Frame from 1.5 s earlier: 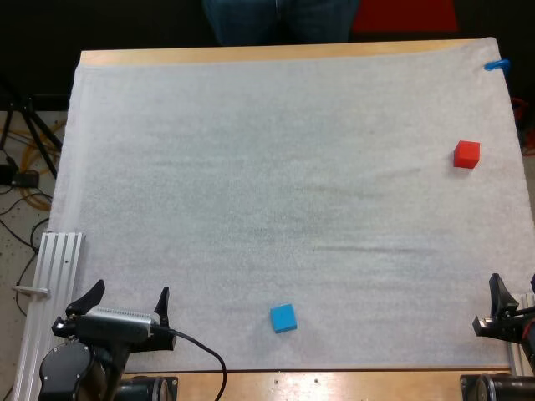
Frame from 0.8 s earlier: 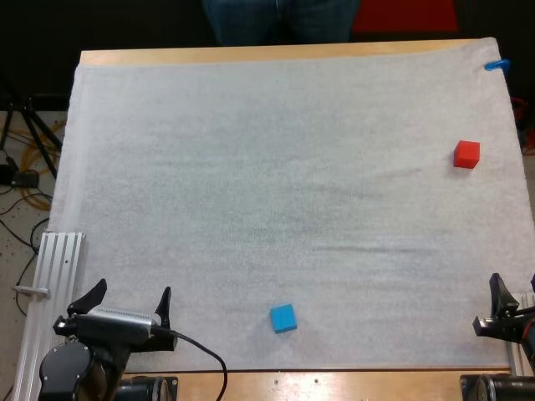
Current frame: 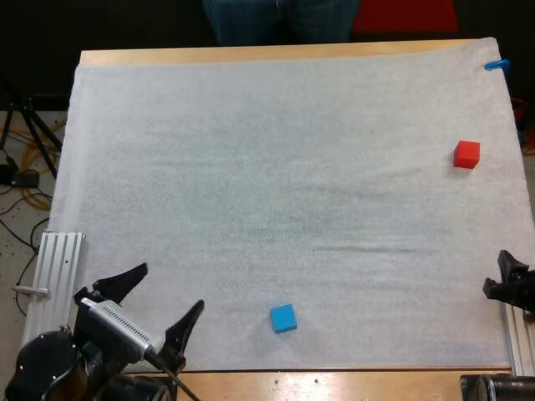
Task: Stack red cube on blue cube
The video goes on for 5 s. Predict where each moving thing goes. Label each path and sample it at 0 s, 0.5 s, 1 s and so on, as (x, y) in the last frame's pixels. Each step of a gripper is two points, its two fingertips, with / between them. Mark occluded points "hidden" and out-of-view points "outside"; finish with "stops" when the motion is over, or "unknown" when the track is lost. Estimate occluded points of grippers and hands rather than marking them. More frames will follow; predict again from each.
robot's left gripper: (146, 273)/(196, 304) (172, 271)/(215, 311) (172, 271)/(215, 311) (172, 271)/(215, 311) (173, 271)/(216, 310) (175, 269)/(218, 307) (175, 269)/(218, 307) (175, 283)/(217, 318) (168, 316)/(209, 350) (154, 342)/(195, 380) (154, 341)/(195, 380)
robot's right gripper: (504, 259)/outside (492, 230)/outside (488, 137)/outside (470, 119)/(516, 114) (452, 148)/(492, 145) (469, 137)/(492, 135) (468, 127)/(494, 119) (387, 196)/(410, 181) (297, 278)/(312, 256) (267, 314)/(278, 292) (266, 326)/(278, 305)

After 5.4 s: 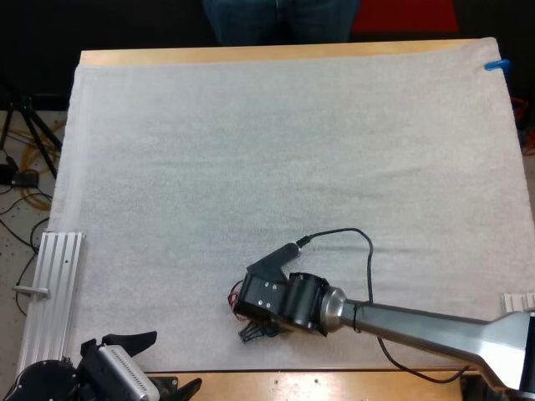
robot's left gripper: (154, 341)/(195, 381) (154, 341)/(195, 381) (154, 340)/(195, 381) (155, 331)/(196, 374) (154, 264)/(204, 300) (183, 195)/(232, 224) (131, 182)/(185, 197) (116, 251)/(176, 275) (123, 332)/(180, 357) (130, 297)/(185, 321) (141, 278)/(193, 298)
robot's right gripper: (268, 311)/(284, 294) (273, 319)/(290, 301) (265, 318)/(286, 295) (273, 294)/(297, 270) (344, 207)/(372, 187) (479, 151)/(518, 143) outside (509, 271)/outside (504, 317)/outside (499, 291)/outside (483, 286)/(524, 274)

